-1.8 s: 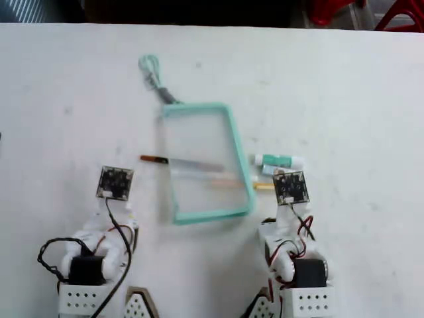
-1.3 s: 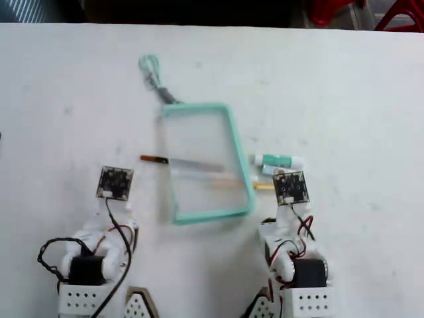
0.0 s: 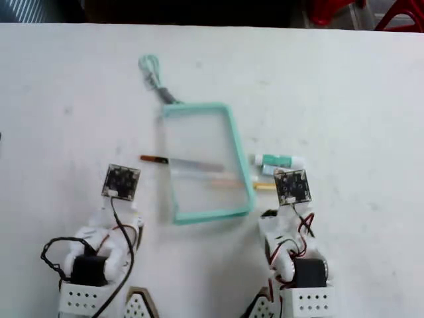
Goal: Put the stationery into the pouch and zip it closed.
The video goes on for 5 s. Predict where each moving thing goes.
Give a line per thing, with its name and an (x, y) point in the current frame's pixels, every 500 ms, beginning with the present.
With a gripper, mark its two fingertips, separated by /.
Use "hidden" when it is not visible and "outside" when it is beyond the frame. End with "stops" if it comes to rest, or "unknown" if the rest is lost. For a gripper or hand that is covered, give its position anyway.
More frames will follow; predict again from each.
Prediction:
translucent mint-trimmed zipper pouch: (205, 162) (205, 162) (205, 162) (205, 162) (205, 162) (205, 162) (205, 162) (205, 162) (205, 162) (206, 161) (212, 153)
left gripper: (126, 203)/(132, 204) (103, 185)/(111, 187) (89, 174)/(99, 176) (90, 145)/(110, 149) (100, 112)/(127, 115) (121, 83)/(150, 81) (138, 74)/(165, 67) (151, 83)/(173, 75) (157, 91)/(169, 87) (161, 85)/(170, 82) (176, 52)/(187, 49)
right gripper: (270, 210)/(276, 210) (299, 173)/(305, 174) (301, 164)/(306, 165) (279, 150)/(287, 148) (262, 139)/(272, 137) (254, 136)/(264, 134) (250, 138)/(260, 137) (237, 144)/(247, 141) (237, 144)/(247, 141) (238, 145)/(248, 142) (252, 142)/(262, 141)

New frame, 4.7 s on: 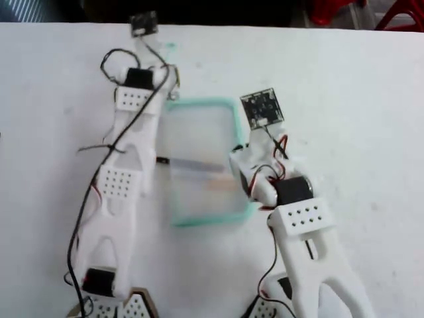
translucent mint-trimmed zipper pouch: (206, 161) (211, 147) (193, 135) (180, 138) (190, 146) (195, 159) (228, 166) (224, 166) (219, 166) (220, 171) (231, 180)
left gripper: (162, 82)/(171, 81) (181, 38)/(193, 35) (178, 28)/(192, 28) (171, 46)/(184, 48) (171, 49)/(184, 53) (195, 57)/(207, 62) (254, 75)/(263, 83) (249, 77)/(259, 86) (245, 79)/(254, 89) (241, 81)/(251, 91) (262, 88)/(270, 99)
right gripper: (238, 145)/(248, 142) (262, 139)/(271, 138) (283, 129)/(292, 129) (291, 120)/(297, 119) (265, 94)/(271, 93) (277, 70)/(283, 70) (306, 73)/(311, 73) (310, 76)/(315, 76) (314, 79)/(319, 79) (317, 81)/(322, 81) (322, 89)/(327, 89)

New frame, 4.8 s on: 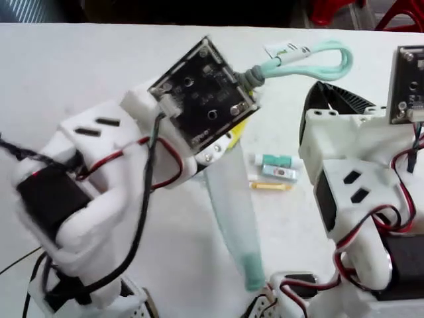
translucent mint-trimmed zipper pouch: (231, 187) (232, 169) (207, 180) (152, 144) (175, 158) (238, 180) (212, 179) (203, 138) (202, 150) (199, 164) (198, 173)
left gripper: (242, 81)/(251, 91) (293, 99)/(299, 109) (250, 85)/(256, 93) (223, 66)/(229, 74) (227, 67)/(232, 75) (255, 89)/(258, 100) (237, 74)/(241, 84) (209, 21)/(221, 34) (208, 40)/(218, 50) (230, 70)/(237, 79) (241, 83)/(247, 92)
right gripper: (317, 81)/(323, 81) (329, 100)/(335, 100) (333, 93)/(339, 93) (309, 91)/(315, 92) (318, 92)/(324, 93) (339, 93)/(346, 95) (327, 102)/(333, 103) (260, 149)/(266, 147) (271, 140)/(312, 111) (256, 162)/(286, 123) (245, 174)/(269, 132)

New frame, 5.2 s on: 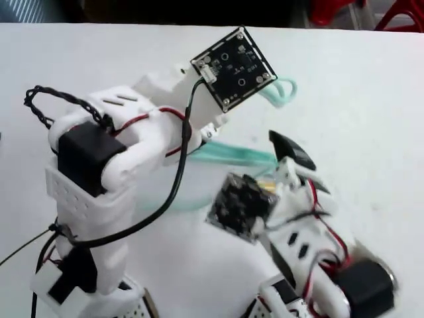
translucent mint-trimmed zipper pouch: (199, 175) (192, 173) (188, 171) (188, 156) (182, 157) (176, 165) (175, 175) (179, 176) (181, 167) (165, 152) (150, 136)
left gripper: (241, 83)/(247, 92) (241, 83)/(247, 92) (232, 81)/(233, 117) (154, 77)/(183, 133) (135, 113)/(171, 162) (136, 141)/(175, 181) (143, 144)/(183, 181) (159, 153)/(188, 184) (171, 163)/(180, 176) (156, 149)/(164, 159) (142, 136)/(148, 143)
right gripper: (244, 175)/(270, 131) (227, 165)/(249, 128) (224, 164)/(231, 158) (229, 152)/(236, 147) (224, 157)/(230, 152) (220, 167)/(224, 161) (220, 170)/(221, 162) (216, 163)/(216, 154) (219, 151)/(220, 143) (235, 126)/(239, 120) (251, 102)/(258, 97)

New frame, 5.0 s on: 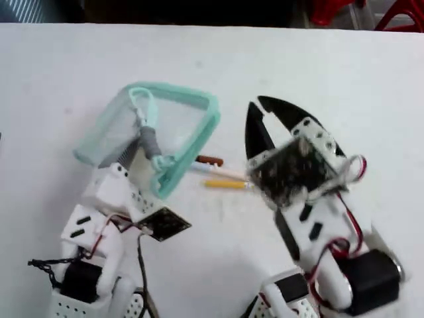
translucent mint-trimmed zipper pouch: (150, 136) (142, 133) (134, 130) (132, 130) (132, 130) (132, 130) (132, 130) (132, 130) (132, 130) (139, 131) (145, 131)
left gripper: (142, 136)/(148, 143) (141, 134)/(148, 141) (141, 132)/(148, 138) (142, 132)/(148, 137) (142, 131)/(148, 137) (142, 131)/(148, 137) (142, 131)/(148, 137) (142, 131)/(148, 137) (142, 131)/(148, 137) (139, 132)/(144, 137) (132, 133)/(138, 137)
right gripper: (251, 102)/(258, 97) (202, 121)/(216, 110) (154, 139)/(173, 123) (147, 148)/(168, 131) (150, 153)/(169, 136) (149, 152)/(164, 140) (148, 145)/(156, 139) (149, 145)/(156, 139) (149, 146)/(156, 140) (177, 119)/(190, 112) (193, 130)/(213, 119)

